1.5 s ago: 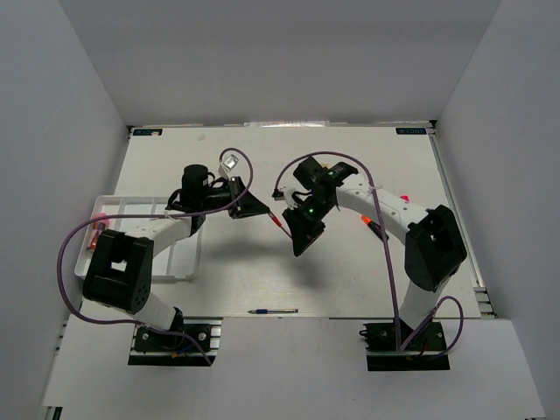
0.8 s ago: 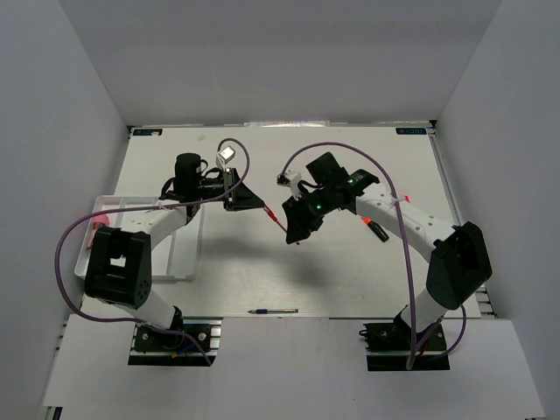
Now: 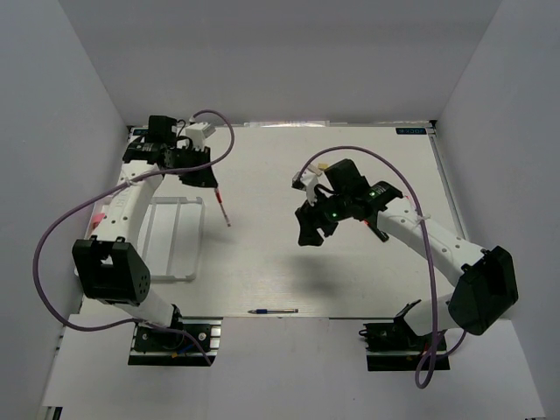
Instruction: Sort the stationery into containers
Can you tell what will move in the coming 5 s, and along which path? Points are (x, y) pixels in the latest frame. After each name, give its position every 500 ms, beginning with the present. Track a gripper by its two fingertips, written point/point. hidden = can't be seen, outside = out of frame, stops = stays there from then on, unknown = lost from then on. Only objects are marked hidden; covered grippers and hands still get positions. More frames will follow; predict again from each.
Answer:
red pen: (221, 204) (237, 205) (253, 206) (256, 205) (256, 204) (255, 199) (254, 195) (223, 190) (183, 185) (142, 206) hidden
robot's left gripper: (215, 184)/(217, 184) (229, 198)/(230, 198) (240, 186)/(241, 186) (241, 184)/(242, 184) (242, 197)/(243, 193) (244, 194)/(244, 191) (250, 192)/(251, 189) (252, 190)/(252, 189) (208, 156)/(210, 156) (127, 219)/(130, 219) (128, 231)/(130, 231)
robot's right gripper: (299, 242)/(308, 229) (278, 218)/(285, 207) (259, 211)/(264, 205) (260, 220)/(260, 220) (260, 218)/(260, 218) (256, 208)/(257, 207) (255, 207)/(256, 207) (250, 208)/(258, 207) (279, 207)/(292, 199) (285, 214)/(296, 205) (287, 216)/(297, 207)

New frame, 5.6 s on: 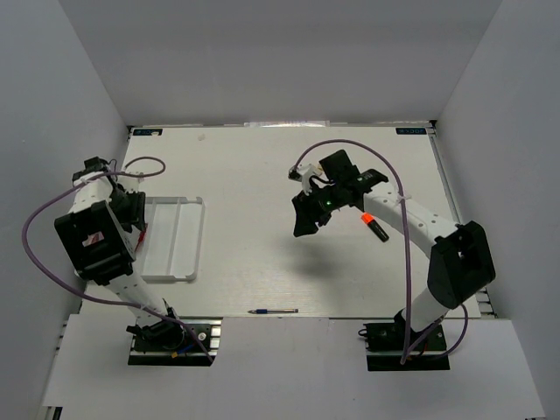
clear pen cap with blue clip: hidden hidden (337, 204) (337, 204) (336, 205) (334, 210) (314, 211) (284, 211) (267, 211) (263, 212) (263, 213)
robot's left gripper: (132, 230)/(145, 230) (162, 185)/(173, 188) (192, 177)/(203, 183) (199, 174)/(209, 180) (201, 173)/(212, 179) (207, 177)/(217, 182) (233, 194)/(238, 191) (250, 193)/(253, 190) (255, 200)/(257, 197) (261, 206)/(264, 204) (262, 206)/(263, 205)
robot's right gripper: (295, 234)/(302, 225) (324, 216)/(332, 211) (337, 202)/(346, 199) (336, 199)/(343, 196) (337, 205)/(344, 202) (338, 204)/(339, 204) (315, 207)/(315, 206) (284, 210)/(284, 209) (267, 214)/(268, 214) stops

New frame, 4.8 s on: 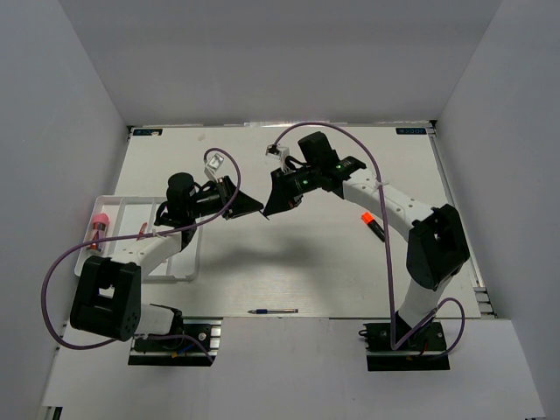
clear pen cap with blue clip: (263, 213) (263, 213) (251, 208) (220, 192) (211, 185) (209, 184) (211, 185) (212, 186) (217, 191) (232, 205) (236, 208)
blue pen: (273, 312) (273, 312) (273, 312) (273, 312) (273, 312) (273, 312) (273, 312) (272, 307) (278, 258) (266, 229) (268, 230)
robot's left gripper: (262, 206)/(263, 205) (262, 207)/(263, 206) (251, 202)/(251, 201) (217, 186)/(219, 185) (206, 178)/(207, 177) (205, 177)/(206, 176) (206, 178)/(207, 177) (207, 179)/(208, 178) (211, 178)/(212, 177) (234, 201)/(234, 200) (237, 201)/(237, 200)
robot's right gripper: (264, 213)/(264, 212) (264, 212)/(264, 212) (281, 212)/(285, 208) (292, 276)/(292, 272) (276, 310)/(276, 302) (272, 314)/(272, 306) (272, 312)/(272, 307) (272, 306)/(272, 306) (286, 257)/(286, 257) (260, 225)/(260, 225) (268, 230)/(268, 230)

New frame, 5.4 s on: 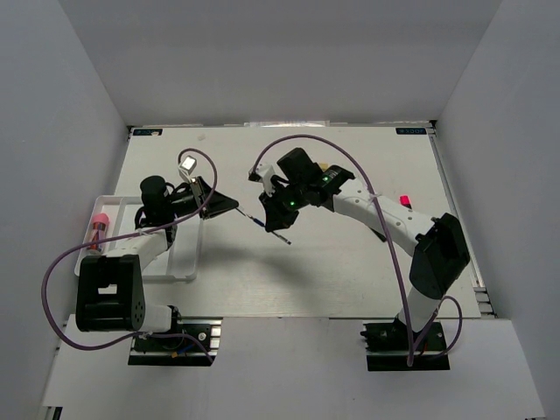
clear pen cap with blue clip: (240, 211) (244, 215) (247, 218) (250, 221) (253, 223) (255, 225) (257, 227) (255, 220) (254, 215) stops
blue pen: (269, 230) (269, 230) (268, 230) (268, 233) (270, 236) (273, 238) (274, 243) (272, 235) (271, 230) stops
robot's left gripper: (238, 204)/(239, 203) (243, 209)/(243, 208) (246, 212)/(246, 211) (249, 216)/(250, 215) (253, 219)/(254, 218) (255, 221)/(256, 220) (260, 225)/(260, 224) (254, 214)/(254, 212) (253, 210)/(253, 209) stops
robot's right gripper: (267, 228)/(267, 228) (268, 228)/(268, 228) (264, 228)/(264, 228) (265, 233)/(265, 233) (268, 235)/(268, 235) (270, 237)/(270, 237) (265, 228)/(271, 223) (277, 245)/(285, 235) (277, 248)/(282, 241) (278, 250)/(282, 245) (280, 252)/(282, 249)

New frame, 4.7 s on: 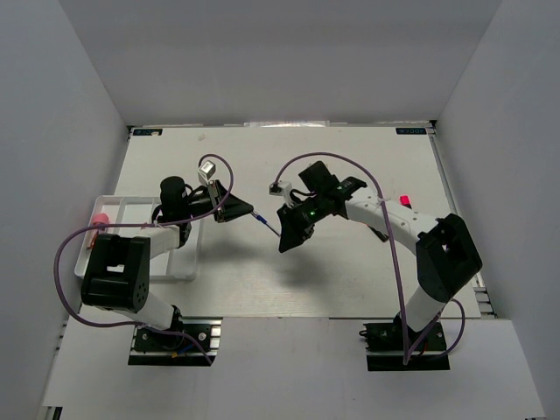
clear pen cap with blue clip: (254, 213) (253, 214) (253, 217) (254, 219) (256, 219) (257, 218) (258, 215) (258, 213) (259, 211) (260, 210) (264, 220)
blue pen: (271, 228) (271, 228) (271, 232) (271, 236) (272, 235) (273, 233) (273, 231) (273, 228) (274, 227) (275, 226) (275, 239)
robot's left gripper: (253, 208)/(253, 207) (252, 208)/(252, 207) (252, 214)/(253, 213) (255, 215)/(256, 214) (257, 215)/(258, 214) (258, 214)/(258, 212) (258, 211)/(259, 210) (259, 209)/(260, 208) (260, 208)/(261, 207) (260, 207)/(261, 206) (273, 227)/(274, 226)
robot's right gripper: (279, 250)/(282, 247) (282, 251)/(282, 250) (280, 257)/(281, 256) (281, 260)/(281, 259) (282, 260)/(283, 259) (283, 257)/(283, 256) (283, 253)/(284, 253) (283, 252)/(284, 252) (284, 250)/(285, 249) (284, 248)/(286, 247) (269, 228)/(277, 221)

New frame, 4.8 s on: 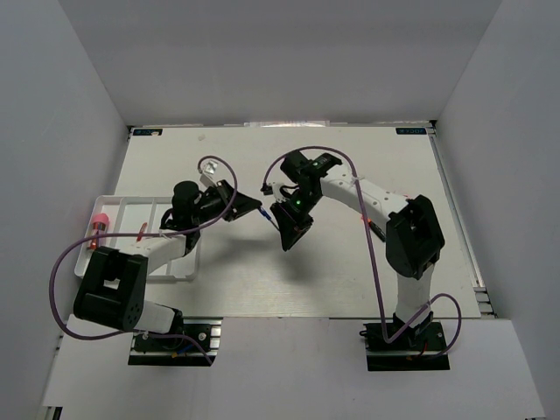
clear pen cap with blue clip: (261, 209) (266, 231) (260, 217) (258, 212) (255, 212) (254, 210) (254, 208) (254, 204) (255, 200) stops
blue pen: (275, 226) (275, 252) (271, 237) (268, 232) (263, 234) (261, 232) (261, 229) (262, 226) (262, 223) stops
robot's left gripper: (262, 206)/(263, 205) (266, 226)/(267, 225) (259, 211)/(259, 210) (259, 204)/(260, 204) (257, 205)/(257, 204) (257, 204)/(257, 203) (256, 199)/(256, 198) (255, 204)/(256, 197) (255, 214)/(256, 208) (257, 213)/(258, 208) (259, 211)/(259, 211)
robot's right gripper: (283, 247)/(285, 246) (276, 227)/(286, 216) (278, 235)/(285, 227) (269, 234)/(271, 233) (266, 230)/(266, 230) (262, 233)/(265, 230) (261, 234)/(261, 234) (261, 233)/(261, 233) (263, 228)/(263, 228) stops

